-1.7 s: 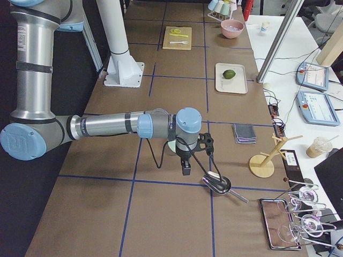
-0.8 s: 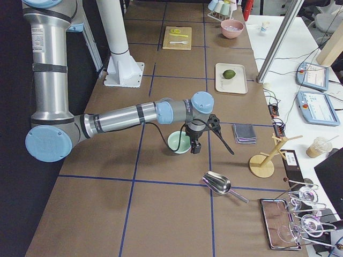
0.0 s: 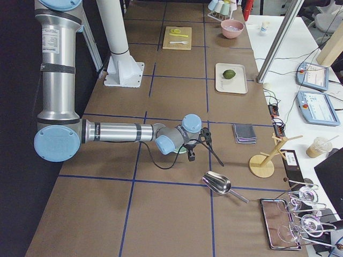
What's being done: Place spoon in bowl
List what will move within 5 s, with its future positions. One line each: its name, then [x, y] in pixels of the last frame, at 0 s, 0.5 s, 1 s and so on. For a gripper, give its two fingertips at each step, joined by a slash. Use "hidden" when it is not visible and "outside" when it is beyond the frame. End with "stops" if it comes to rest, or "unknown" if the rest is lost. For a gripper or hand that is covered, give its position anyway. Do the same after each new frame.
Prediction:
light green bowl: [179, 142] [179, 142] [181, 136] [184, 119] [188, 96] [191, 73] [189, 71] [188, 71] hidden hidden hidden
robot's right gripper: [186, 144]/[189, 158] [183, 149]/[184, 155] [183, 147]/[183, 148] [191, 123]/[191, 124] [196, 96]/[196, 96] [190, 79]/[190, 79] [186, 75]/[186, 75] [186, 74]/[185, 78] [192, 70]/[189, 77] [206, 77]/[205, 87] [208, 106]/[212, 119]

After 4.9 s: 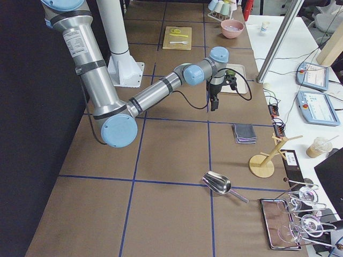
white spoon: [180, 42] [180, 42] [180, 42] [180, 42] [180, 42] [180, 42] [180, 42] [180, 42] [181, 44] [183, 47] [185, 49]
robot's left gripper: outside/[197, 1] outside/[196, 2] [199, 2]/[197, 6] [194, 13]/[193, 18] [184, 29]/[183, 34] [179, 35]/[178, 41] [177, 38]/[177, 44] [178, 43]/[177, 46] [178, 44]/[178, 45] [179, 43]/[178, 45] [182, 48]/[182, 49]
robot's right gripper: [209, 98]/[212, 110] [198, 135]/[203, 150] [177, 157]/[179, 176] [175, 158]/[177, 177] stops

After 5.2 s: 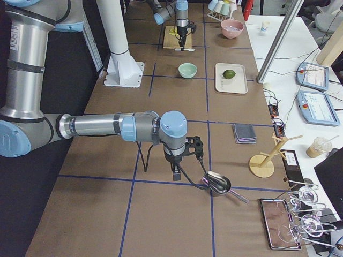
white spoon: [185, 50] [184, 57] [184, 64] [183, 67] stops
robot's left gripper: [183, 50]/[183, 51] [184, 61]/[183, 62] [182, 64]/[181, 65] [183, 66]/[181, 69] [187, 60]/[184, 65] [195, 42]/[190, 48] [204, 18]/[201, 23] outside/[200, 3] outside/[193, 2] stops

